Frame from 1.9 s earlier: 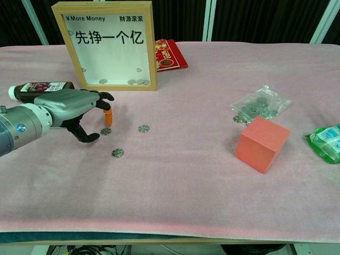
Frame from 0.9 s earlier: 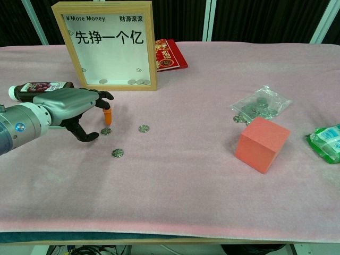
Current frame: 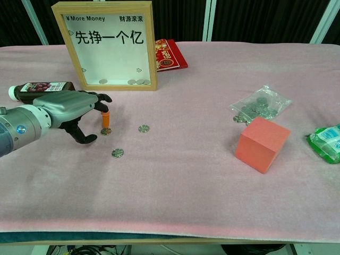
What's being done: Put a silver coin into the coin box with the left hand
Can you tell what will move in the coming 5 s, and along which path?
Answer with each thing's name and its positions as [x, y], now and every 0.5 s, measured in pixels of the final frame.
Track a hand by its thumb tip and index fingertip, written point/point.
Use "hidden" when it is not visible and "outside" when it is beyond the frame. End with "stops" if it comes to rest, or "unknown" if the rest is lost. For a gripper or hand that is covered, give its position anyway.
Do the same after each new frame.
left robot hand: [96, 137]/[106, 127] [97, 137]/[106, 129] [99, 138]/[107, 130] [100, 137]/[107, 130] [101, 138]/[107, 130] [102, 137]/[107, 130] [103, 135]/[107, 130] [103, 133]/[108, 130] [103, 132]/[109, 127] [104, 127]/[111, 123] [108, 124]/[111, 121]

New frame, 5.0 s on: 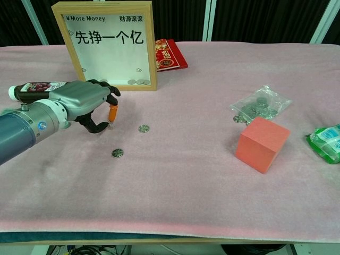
silver coin: [110, 126] [109, 126] [109, 126] [105, 121] [89, 98] hidden hidden hidden hidden hidden hidden
left robot hand: [108, 124]/[111, 121] [107, 125]/[109, 124] [106, 124]/[108, 123] [102, 119]/[104, 118] [86, 95]/[88, 93] outside outside outside outside outside outside

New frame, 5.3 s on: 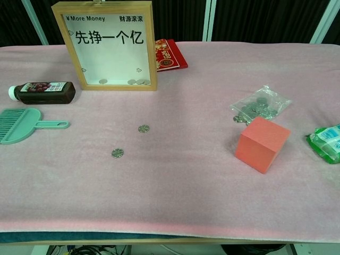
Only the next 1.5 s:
silver coin: [98, 1] [106, 44] [102, 81] [100, 82]

